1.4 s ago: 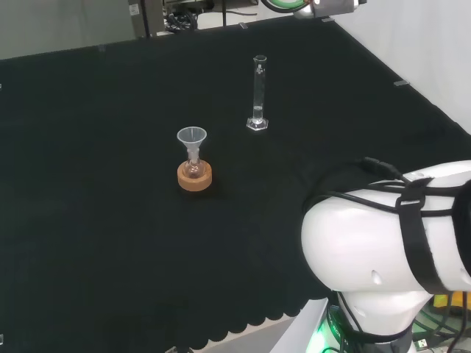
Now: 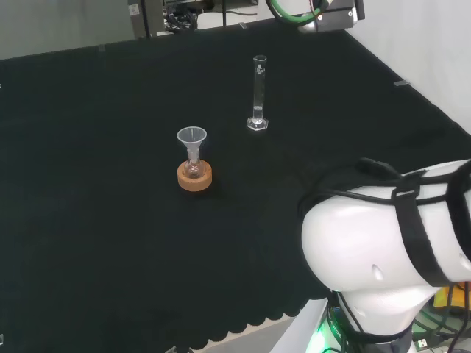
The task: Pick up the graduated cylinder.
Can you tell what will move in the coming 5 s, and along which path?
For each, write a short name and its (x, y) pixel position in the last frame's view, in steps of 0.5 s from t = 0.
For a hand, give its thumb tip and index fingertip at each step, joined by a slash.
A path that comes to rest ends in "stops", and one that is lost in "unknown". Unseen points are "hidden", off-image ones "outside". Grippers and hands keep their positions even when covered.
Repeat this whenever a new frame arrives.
white and black robot hand: outside (245, 13)/(263, 0) (256, 31)/(271, 9) (260, 41)/(272, 17) (261, 48)/(272, 25) (265, 54)/(274, 31) (269, 68)/(273, 43) (266, 81)/(265, 55) (260, 89)/(256, 61) (254, 91)/(254, 64) (254, 93)/(252, 68)

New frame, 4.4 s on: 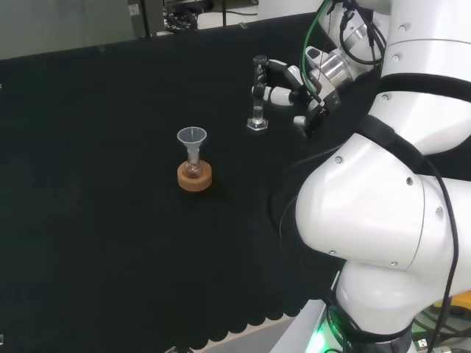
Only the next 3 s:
white and black robot hand: (254, 90)/(255, 63) (254, 92)/(253, 67) (254, 94)/(251, 71) (253, 94)/(251, 71) (251, 93)/(250, 75) (250, 91)/(249, 78) (249, 90)/(248, 80)

